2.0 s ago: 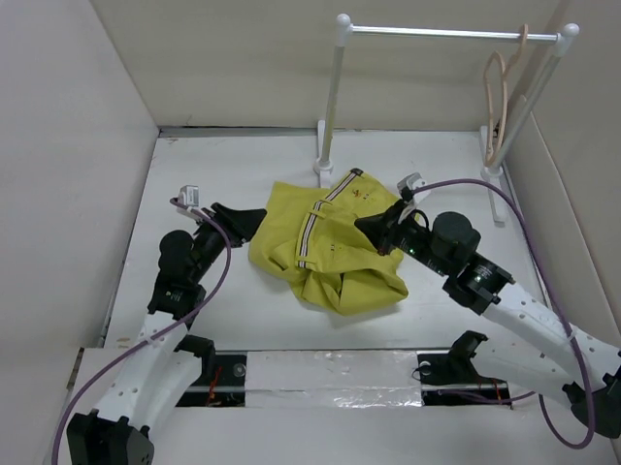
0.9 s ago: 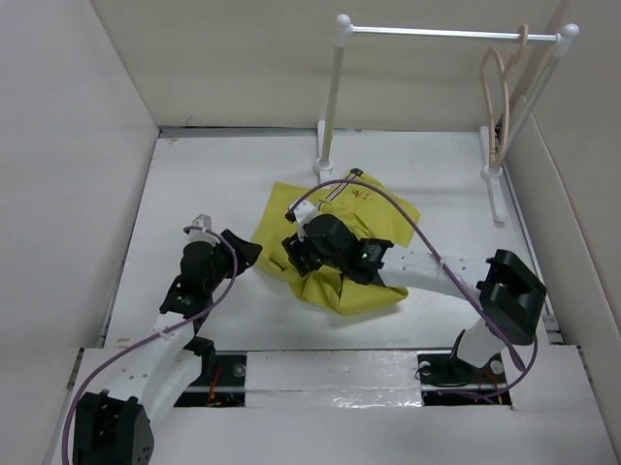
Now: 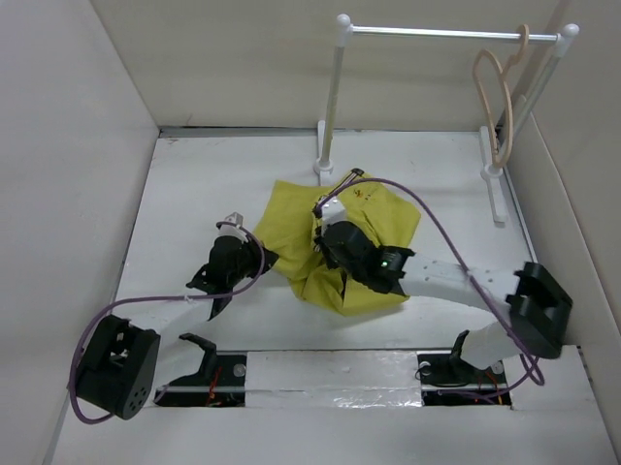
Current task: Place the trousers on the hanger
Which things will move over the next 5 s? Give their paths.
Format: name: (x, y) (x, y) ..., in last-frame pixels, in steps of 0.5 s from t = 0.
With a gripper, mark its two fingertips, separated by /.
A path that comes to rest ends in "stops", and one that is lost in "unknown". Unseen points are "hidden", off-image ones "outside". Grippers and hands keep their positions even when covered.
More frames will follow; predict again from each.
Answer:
yellow-green trousers: (337, 241) (344, 270) (335, 282) (342, 286) (342, 286) (342, 285) (343, 284) (359, 271) (365, 268) stops
robot's left gripper: (273, 255)/(276, 253) (219, 224)/(222, 222) (203, 235)/(219, 217) (245, 233)/(259, 223) (294, 228)/(307, 226) (286, 217)/(302, 217) (281, 216)/(296, 216) (279, 221)/(297, 220) (218, 244)/(236, 230) (194, 266)/(208, 243) (184, 279)/(195, 249)
robot's right gripper: (324, 242)/(324, 242) (453, 237)/(453, 237) (451, 246)/(474, 260) (435, 212)/(439, 214) (439, 201)/(454, 209) (426, 199)/(440, 205) (436, 206)/(436, 206) (488, 183)/(488, 183) (494, 180)/(494, 180) (468, 174)/(480, 188) (394, 194)/(407, 198)

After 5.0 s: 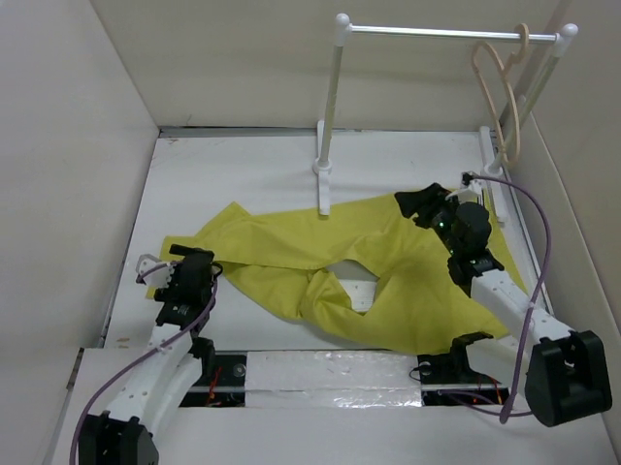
robot's left gripper: (185, 280)/(197, 249) (185, 236)/(186, 233) (197, 214)/(198, 211) (203, 195)/(205, 193) (200, 236)/(201, 234) (199, 211)/(201, 208) (223, 180)/(225, 179) (219, 182)/(220, 181) (215, 192)/(217, 191) (211, 201)/(212, 200) (210, 203)/(211, 202)
robot's right gripper: (398, 193)/(410, 198) (375, 213)/(385, 213) (358, 219)/(360, 219) (349, 198)/(363, 197) (345, 246)/(354, 245) (353, 233)/(363, 233) (352, 182)/(366, 183) (351, 215)/(363, 215) (350, 202)/(363, 202) (349, 209)/(365, 209) (362, 231)/(376, 232)

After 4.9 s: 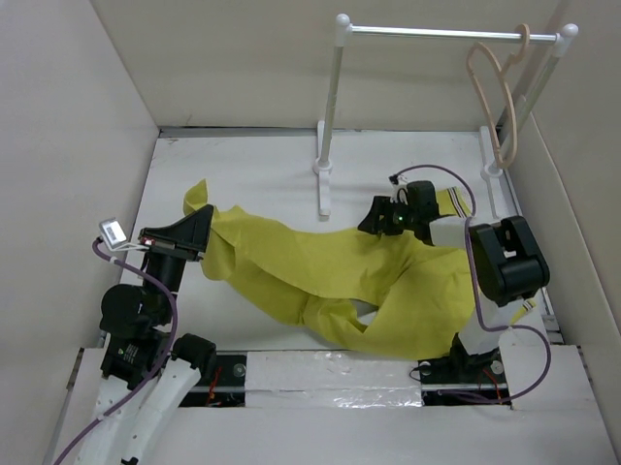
yellow-green trousers: (372, 272) (374, 271) (375, 269) (374, 270) (373, 272) (373, 260) (375, 250) stops
robot's left gripper: (210, 203)/(211, 203) (215, 198)/(217, 197) (217, 195)/(218, 194) (200, 202)/(202, 201) (197, 203)/(199, 203) (195, 183)/(196, 182) (186, 169)/(188, 167) (192, 166)/(194, 164) (212, 188)/(227, 174) (181, 199)/(195, 176) (169, 179)/(180, 154)
robot's right gripper: (360, 229)/(374, 229) (420, 186)/(434, 194) (451, 194)/(467, 204) (446, 197)/(464, 204) (451, 205)/(451, 205) (501, 195)/(501, 195) (507, 183)/(507, 183) (502, 182)/(502, 182) (496, 172)/(506, 187) (434, 205)/(434, 205) (354, 231)/(363, 228)

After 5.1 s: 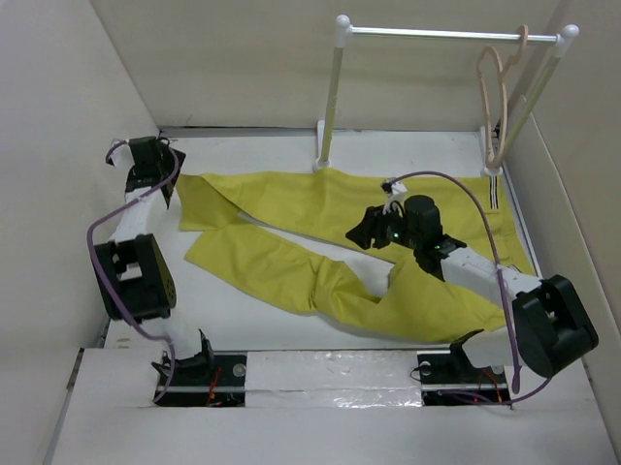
robot's left gripper: (168, 182)/(179, 157) (171, 185)/(182, 163) (177, 177)/(179, 174) (170, 114)/(172, 111) (161, 210)/(163, 206) (139, 199)/(143, 185) (162, 195)/(171, 181) (163, 196)/(173, 182) (163, 188)/(169, 181) (158, 193)/(167, 183) (167, 187)/(169, 185)
robot's right gripper: (346, 235)/(356, 231) (326, 257)/(337, 250) (328, 256)/(338, 249) (335, 246)/(346, 240) (335, 247)/(346, 241) (335, 248)/(345, 242) (339, 246)/(340, 246) (334, 255)/(339, 252) stops

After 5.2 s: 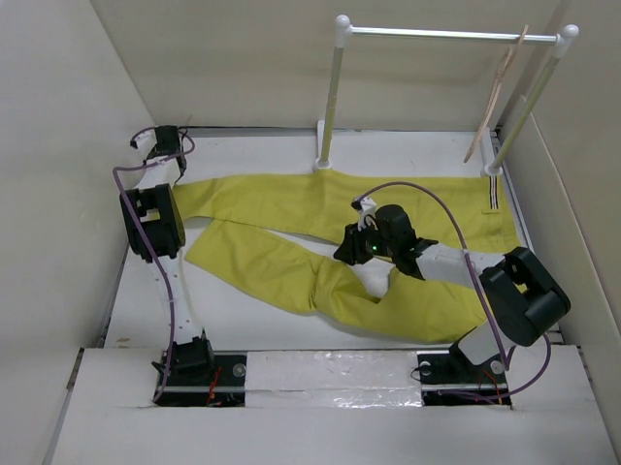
robot's left gripper: (168, 182)/(170, 180) (149, 147)/(152, 144) (148, 161)/(160, 150) (227, 181)/(229, 179) (184, 264)/(195, 245) (193, 265)/(198, 255) (197, 256)/(198, 253) (155, 220)/(157, 217) (134, 210)/(136, 207) (142, 208)/(145, 205) (193, 220)/(196, 219)
robot's right gripper: (333, 256)/(337, 253) (335, 250)/(340, 248) (338, 248)/(341, 246) (345, 233)/(345, 233) (342, 237)/(343, 237) (343, 236)/(344, 235) (347, 235)/(347, 235) (365, 234)/(365, 234) (368, 238)/(382, 236) (438, 234)/(438, 234) (489, 253)/(494, 260)

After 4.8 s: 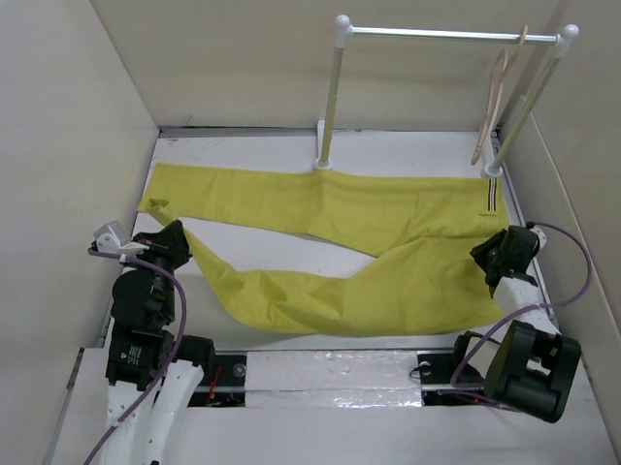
yellow-green trousers: (362, 249) (362, 249) (355, 243) (344, 235) (344, 235) (344, 235) (346, 235) (364, 252) (364, 251) (352, 232) (345, 216)
robot's left gripper: (176, 221)/(179, 219) (197, 227)/(200, 226) (192, 227)/(196, 227) (192, 227)/(196, 226) (194, 228)/(198, 228) (195, 229)/(198, 229) (193, 229)/(197, 228) (183, 231)/(187, 230) (167, 226)/(171, 224) (143, 211)/(146, 208) (134, 201)/(137, 199)
robot's right gripper: (474, 248)/(478, 253) (492, 241)/(501, 256) (469, 228)/(479, 241) (458, 199)/(469, 211) (509, 263)/(515, 279) (489, 249)/(495, 262) (495, 254)/(495, 254) (540, 271)/(540, 271) (534, 268)/(534, 268) (535, 224)/(535, 224) (520, 188)/(520, 188)

